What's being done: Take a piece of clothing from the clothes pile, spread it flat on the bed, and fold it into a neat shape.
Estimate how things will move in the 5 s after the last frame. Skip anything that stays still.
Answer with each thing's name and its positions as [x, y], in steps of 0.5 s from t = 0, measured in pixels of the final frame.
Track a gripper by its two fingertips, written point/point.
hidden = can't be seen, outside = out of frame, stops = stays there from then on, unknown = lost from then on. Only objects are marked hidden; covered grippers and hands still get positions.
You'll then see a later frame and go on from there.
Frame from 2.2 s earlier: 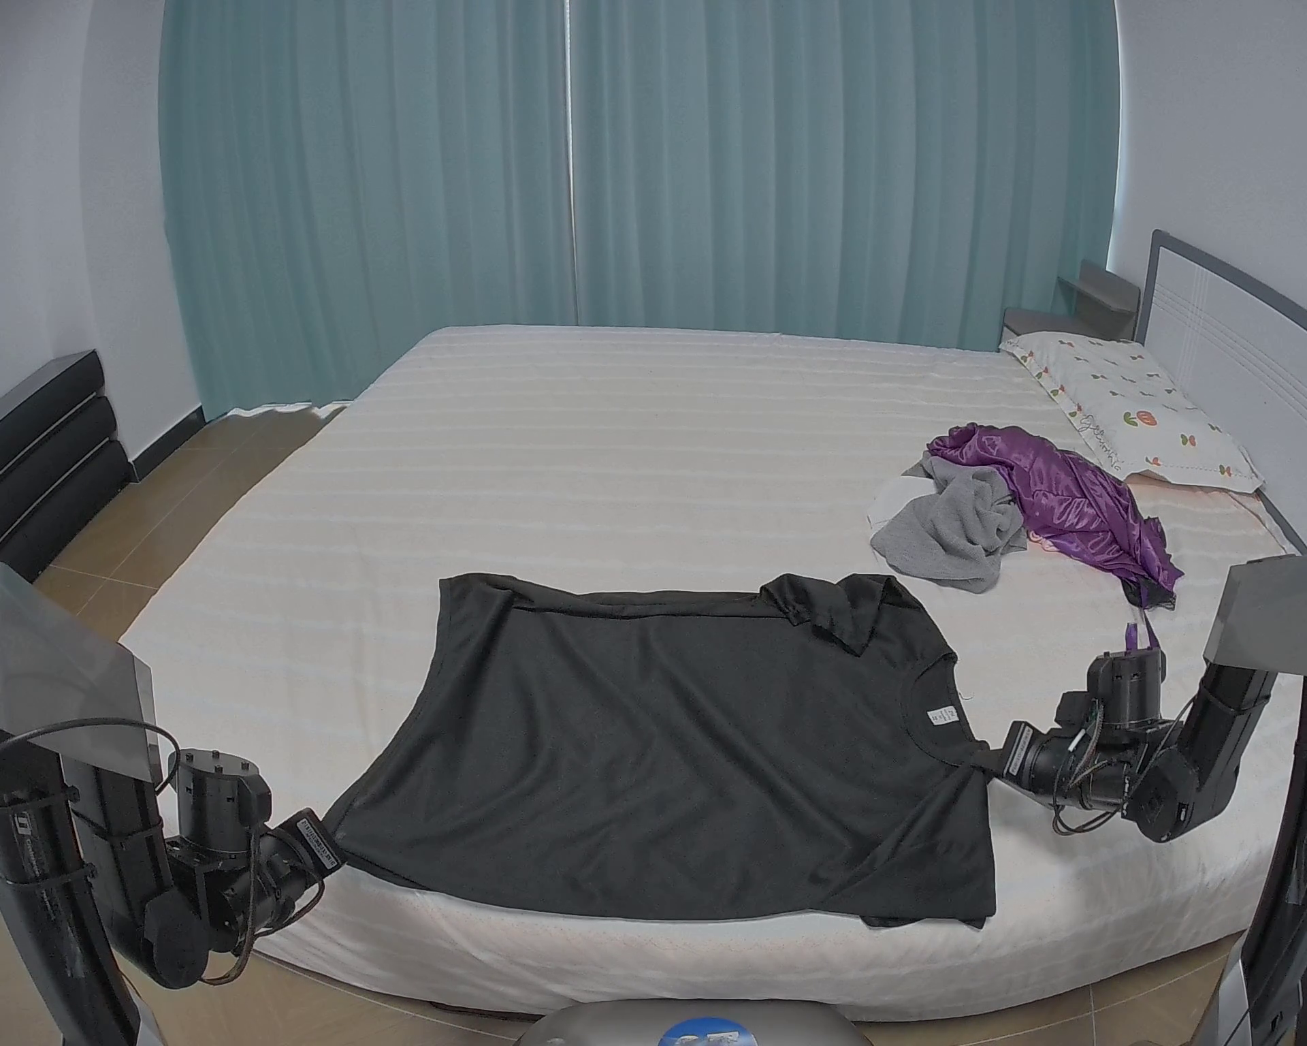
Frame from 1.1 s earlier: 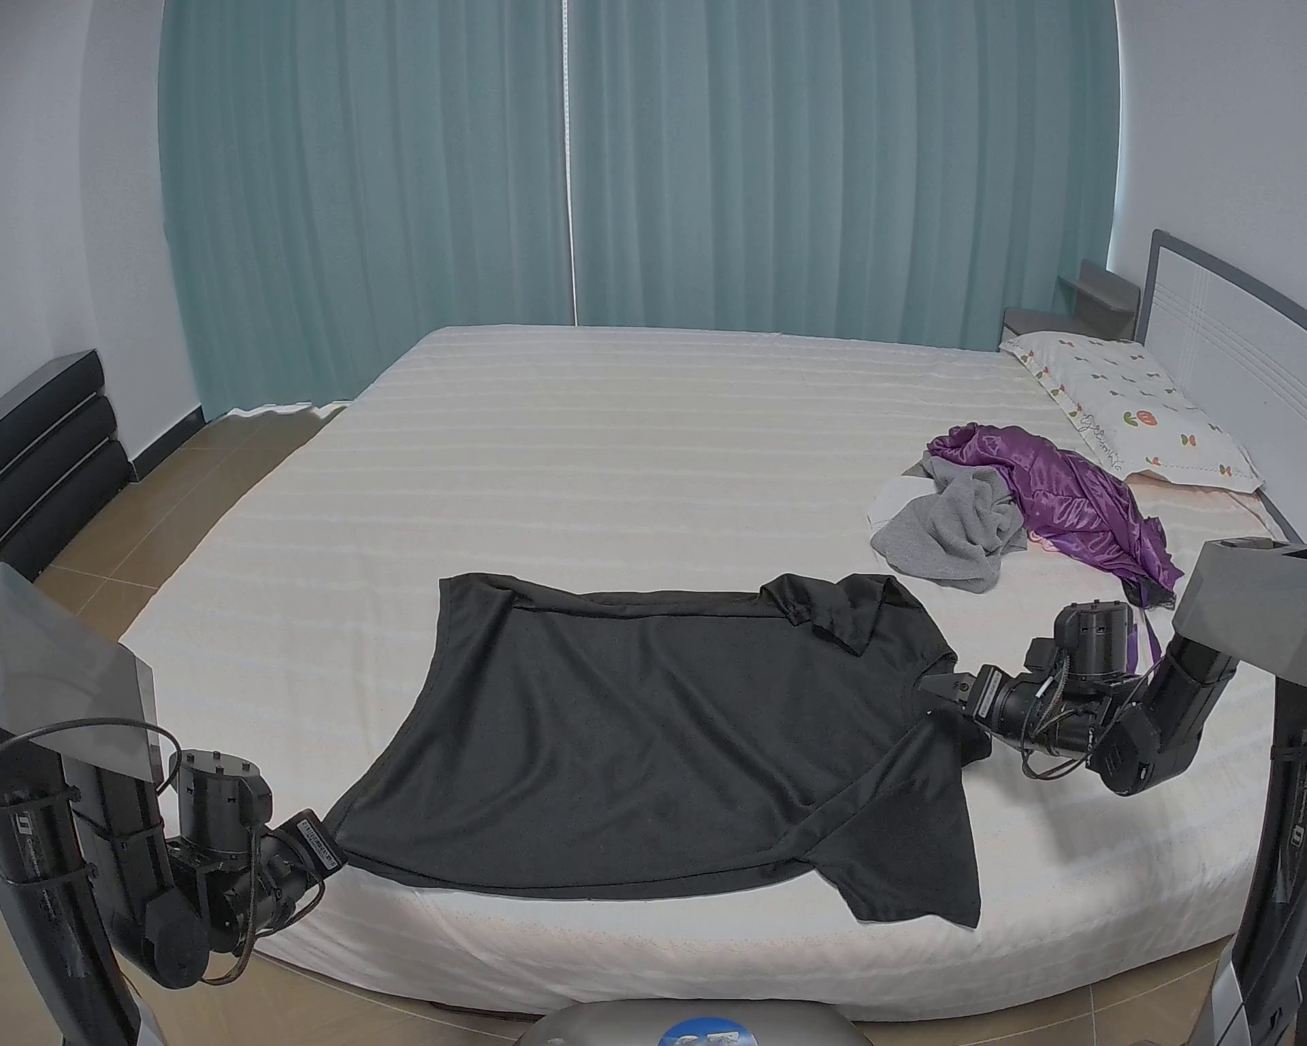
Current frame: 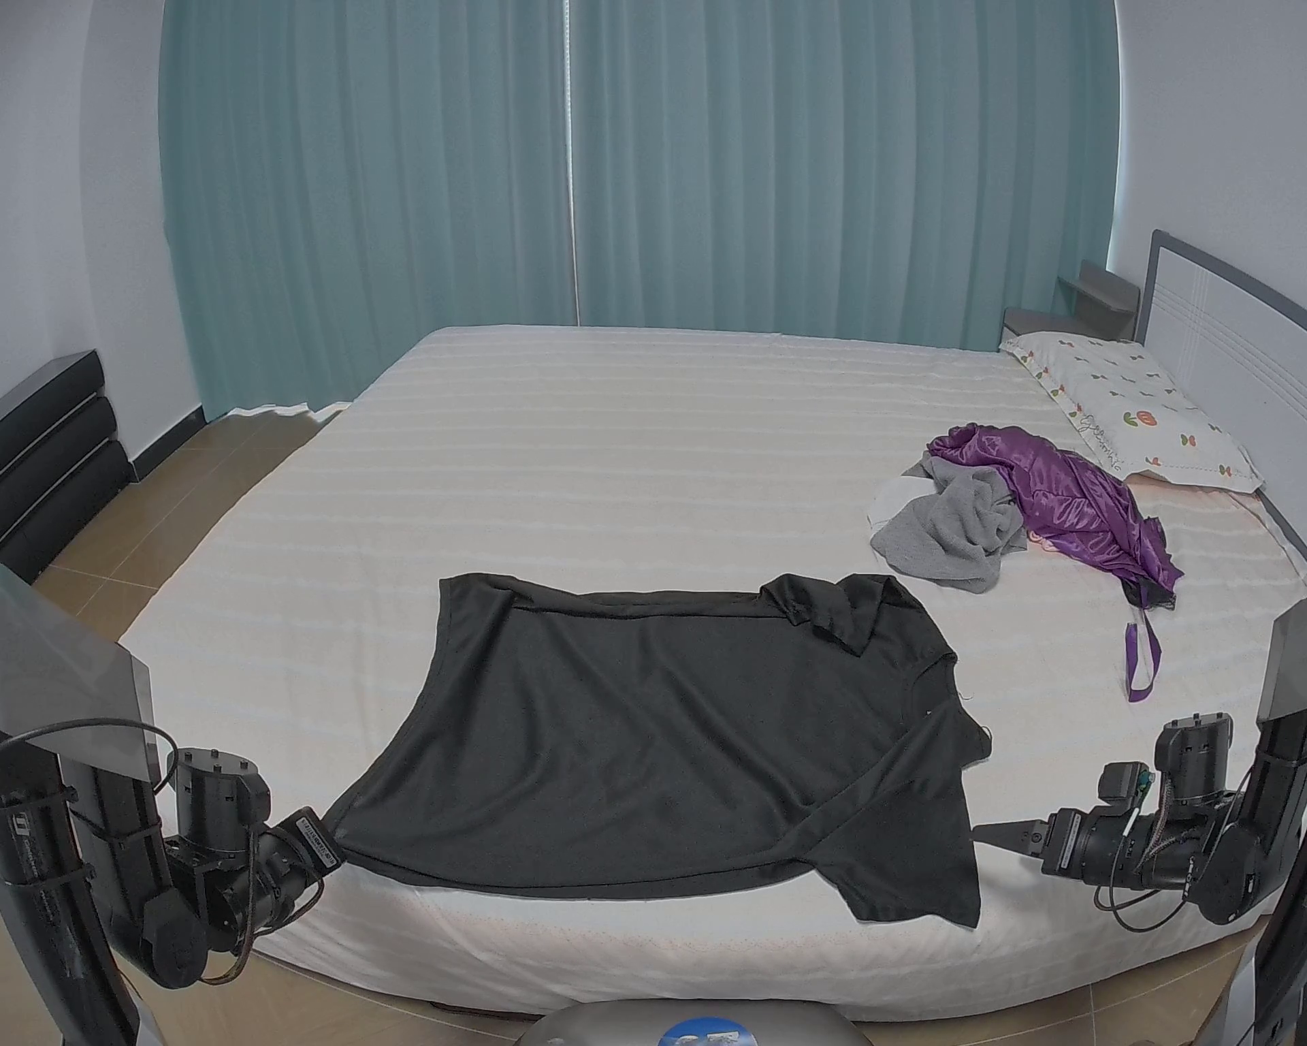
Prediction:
black T-shirt: [674, 742] [674, 742] [674, 742] [674, 742] [674, 742] [677, 743] [682, 746] [688, 753] [690, 759] stops
robot's left gripper: [316, 836]/[320, 833] [316, 835]/[320, 833] [316, 835]/[320, 832] [317, 835]/[321, 833] [317, 835]/[321, 833] [317, 836]/[321, 834] [311, 837]/[315, 835] [306, 840]/[310, 838] [304, 847]/[308, 845] [308, 861]/[319, 855] [277, 864]/[354, 827]
robot's right gripper: [976, 833]/[1028, 850] [965, 843]/[1018, 858] [959, 848]/[1011, 865] [944, 840]/[995, 861] [921, 837]/[975, 856] [965, 863]/[968, 864] [985, 869]/[988, 870] [1011, 892]/[1015, 893] [1023, 911]/[1027, 911] [1024, 913]/[1028, 913] [993, 855]/[1051, 868]

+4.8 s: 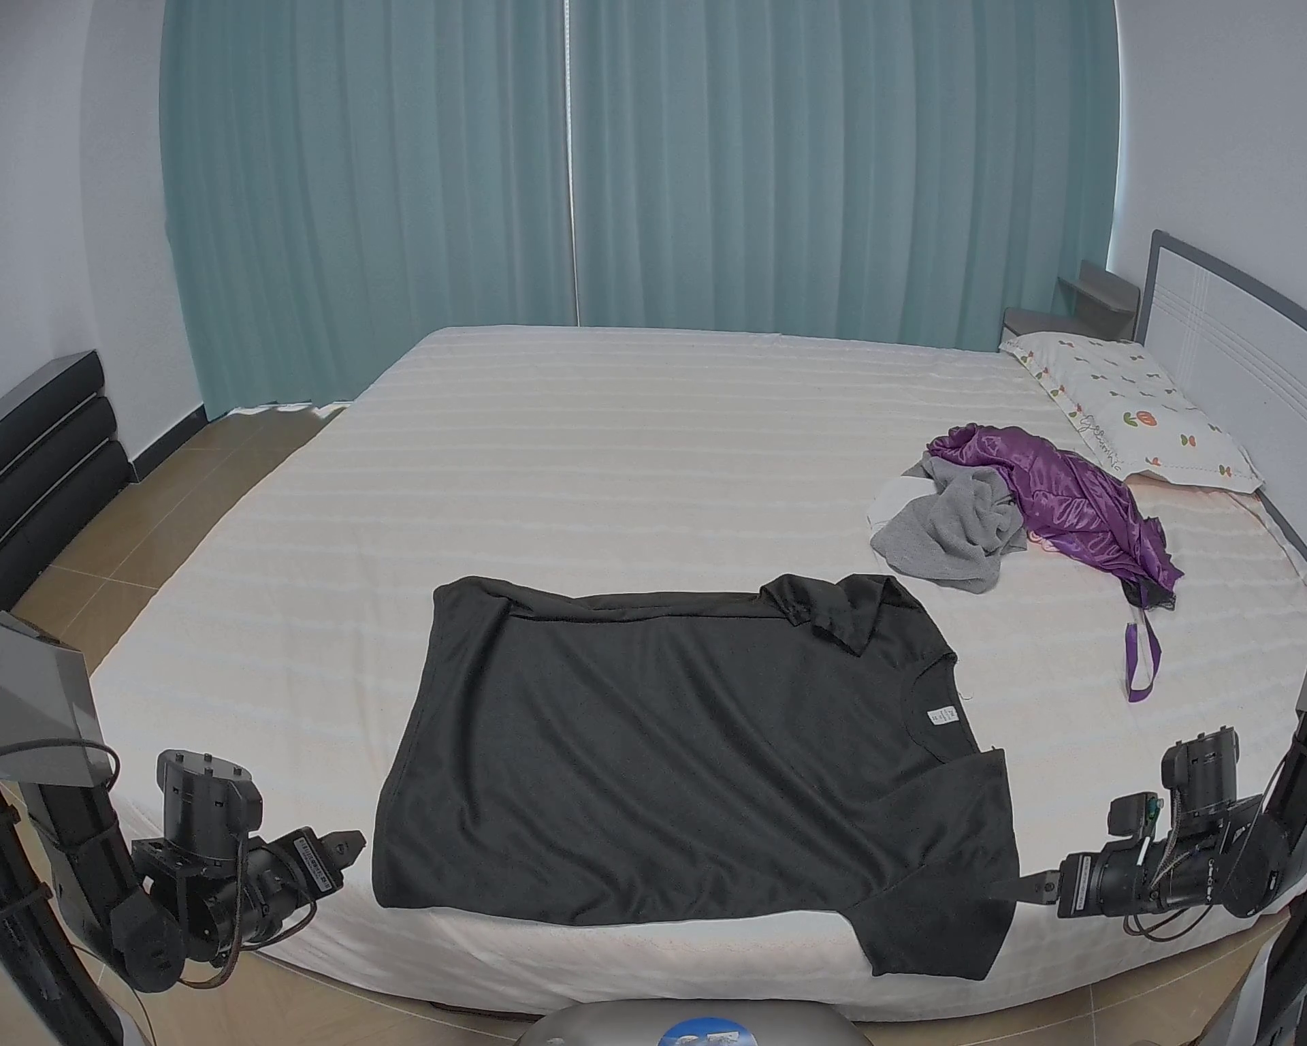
black T-shirt: [692, 766] [692, 766] [692, 766] [692, 766] [693, 766] [693, 766] [694, 766] [694, 766] [697, 767] [712, 771] [739, 776]
robot's left gripper: [280, 873]/[358, 838] [275, 843]/[350, 803] [291, 845]/[361, 798] [296, 847]/[365, 799] [297, 849]/[366, 801] [296, 850]/[366, 802] [296, 851]/[365, 804] [296, 850]/[366, 804] [296, 839]/[365, 790] [295, 837]/[363, 788] [306, 841]/[373, 789]
robot's right gripper: [995, 892]/[1052, 892] [991, 825]/[1046, 847] [981, 806]/[1031, 836] [972, 812]/[1019, 845] [977, 806]/[1013, 838] [1013, 831]/[1016, 833] [1020, 853]/[1023, 855] [1017, 851]/[1029, 858] [1016, 785]/[1060, 823] [1040, 741]/[1080, 783] [1041, 739]/[1081, 780]

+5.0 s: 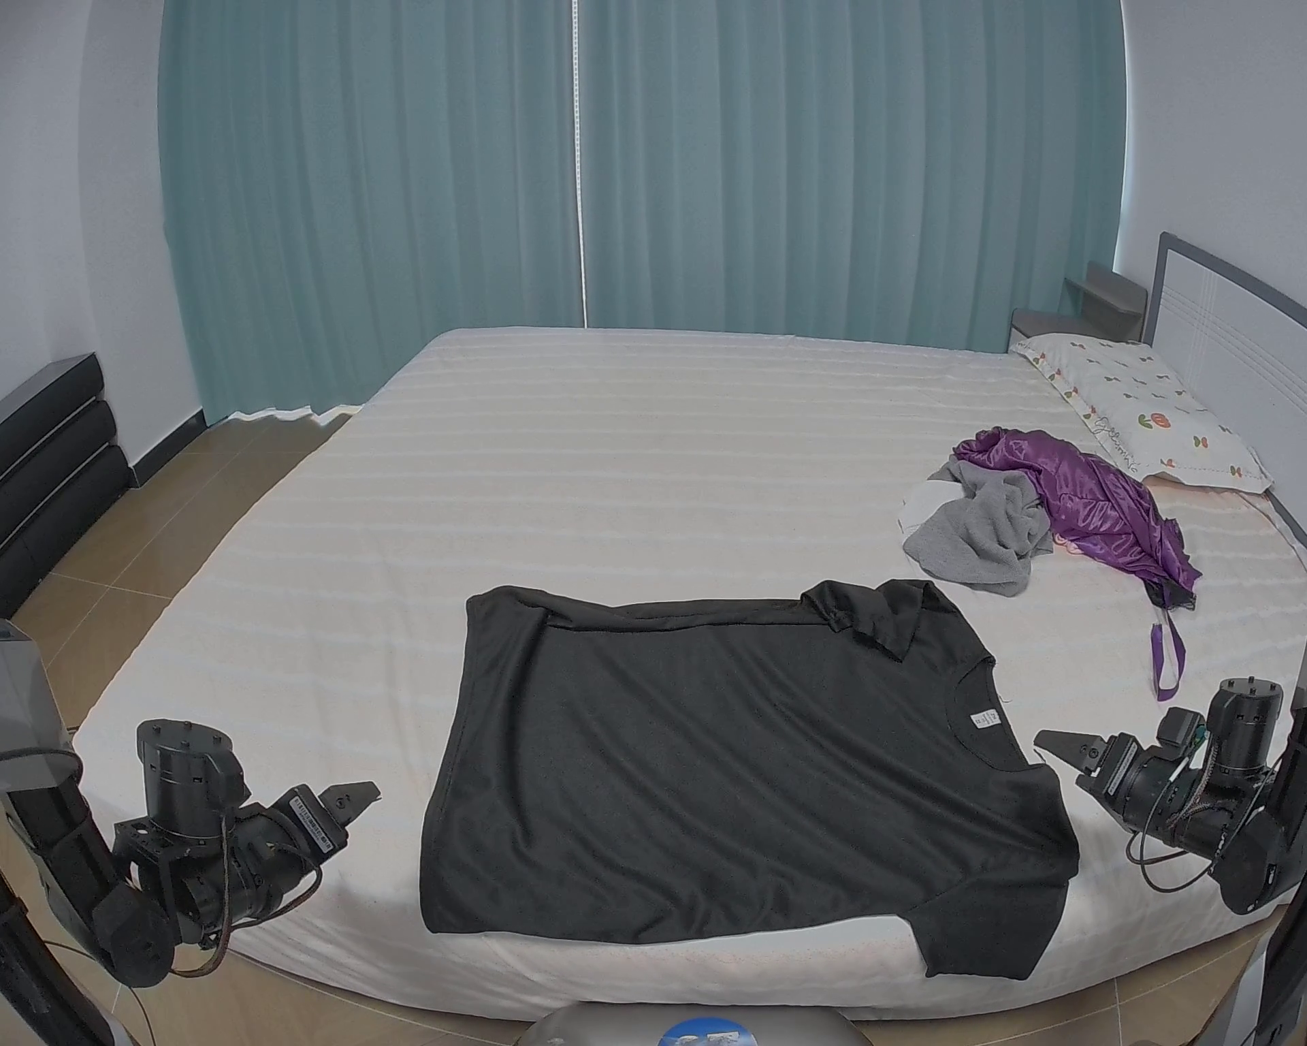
black T-shirt: [739, 776] [739, 776] [721, 781] [709, 793] [709, 813] stops
robot's left gripper: [306, 841]/[373, 789] [321, 842]/[385, 785] [326, 838]/[390, 780] [326, 834]/[389, 776] [328, 822]/[391, 763] [365, 699]/[428, 633] [412, 639]/[471, 585] [419, 644]/[472, 595] [437, 613]/[440, 610] [414, 591]/[416, 587] [402, 592]/[405, 589]
robot's right gripper: [1041, 739]/[1081, 780] [1038, 740]/[1078, 784] [1036, 745]/[1075, 788] [1032, 748]/[1072, 791] [1029, 749]/[1069, 792] [1023, 749]/[1059, 797] [1011, 756]/[1048, 804] [1007, 763]/[1045, 811] [987, 719]/[1028, 767] [891, 642]/[944, 690] [817, 635]/[875, 679]

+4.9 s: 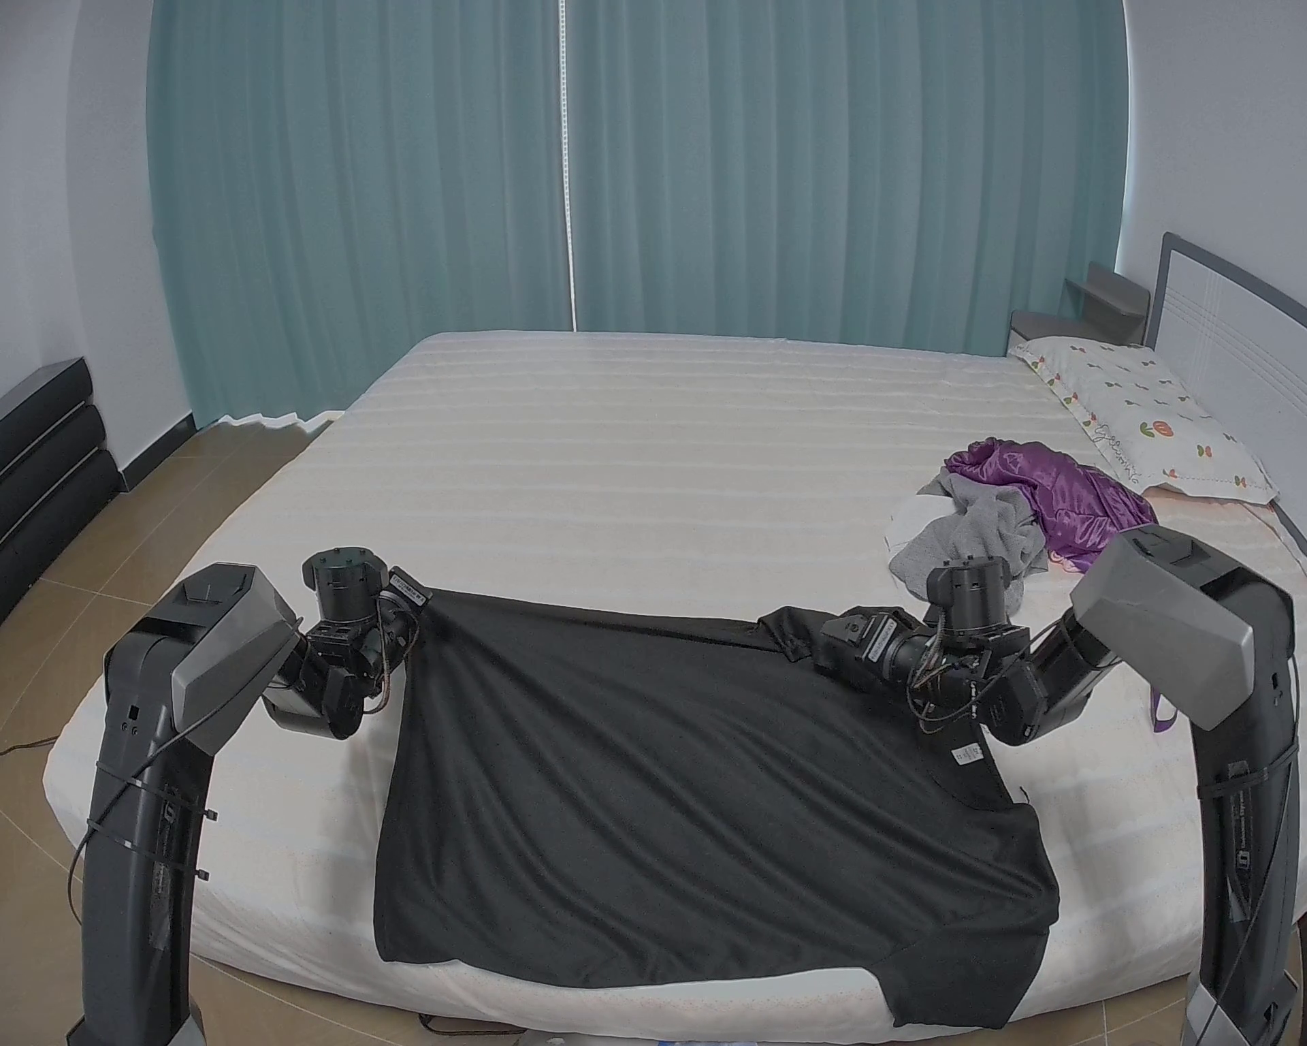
black T-shirt: [700, 807] [700, 807] [703, 801] [703, 801] [703, 801] [703, 798] [707, 786] [710, 774] [713, 765] [714, 771] [715, 776]
robot's left gripper: [403, 591]/[405, 587] [404, 596]/[406, 593] [406, 597]/[408, 594] [407, 600]/[410, 597] [409, 601]/[412, 598] [410, 601]/[413, 598] [412, 593]/[415, 590] [411, 570]/[414, 567] [415, 566]/[418, 563] [422, 581]/[425, 579] [427, 591]/[430, 588]
robot's right gripper: [829, 632]/[887, 677] [800, 571]/[850, 621] [894, 498]/[934, 551] [907, 575]/[952, 620] [887, 593]/[936, 635] [910, 611]/[912, 613] [938, 582]/[940, 584] [963, 555]/[965, 558] [970, 544]/[972, 546] [955, 563]/[958, 566] [944, 586]/[947, 589]

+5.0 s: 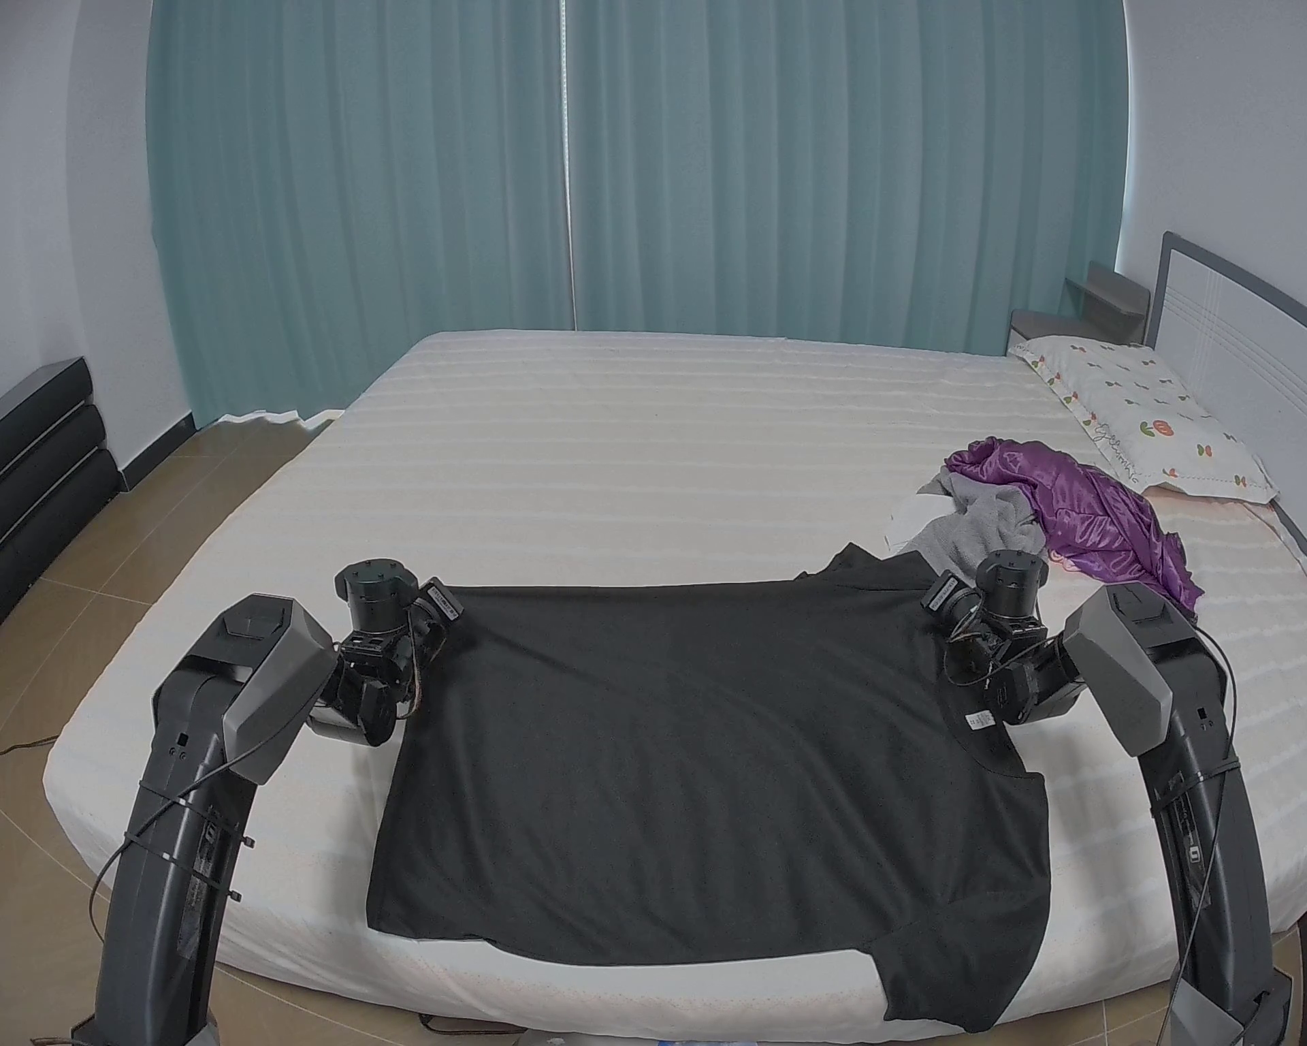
black T-shirt: [715, 776] [715, 776] [715, 776] [715, 776] [713, 760] [711, 749] [706, 748] [698, 751] [689, 755] stops
robot's left gripper: [427, 591]/[430, 588] [397, 610]/[452, 568] [363, 629]/[421, 581] [345, 751]/[405, 691] [361, 831]/[423, 768] [370, 846]/[428, 779] [377, 846]/[436, 779] [354, 880]/[414, 819] [346, 889]/[403, 831] [335, 907]/[397, 855] [360, 899]/[364, 896]
robot's right gripper: [944, 586]/[947, 589] [921, 563]/[969, 603] [948, 600]/[997, 645] [993, 700]/[1041, 748] [1013, 752]/[1057, 799] [1007, 765]/[1052, 812] [1003, 773]/[1048, 819] [994, 787]/[1040, 832] stops

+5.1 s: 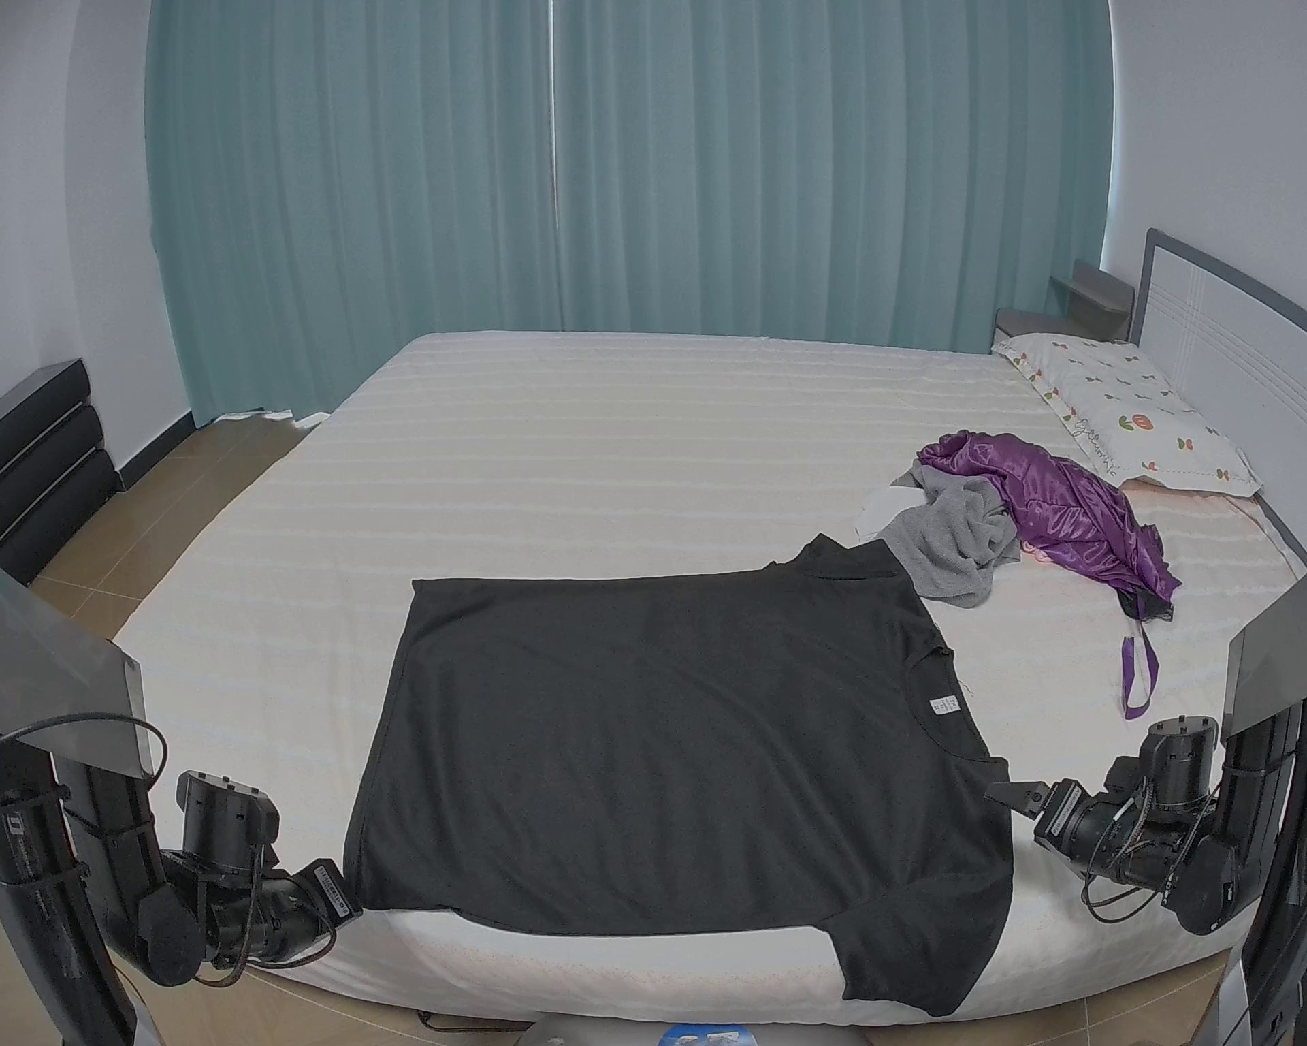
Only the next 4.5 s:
black T-shirt: [684, 756] [680, 756] [680, 756] [682, 756] [682, 742] [682, 727] stops
robot's left gripper: [354, 903]/[358, 901] [329, 901]/[333, 899] [327, 902]/[336, 897] [301, 907]/[371, 868] [301, 894]/[370, 854] [316, 900]/[383, 859] [347, 896]/[412, 854] [358, 878]/[425, 842] [371, 859]/[413, 835] [377, 859]/[381, 857]

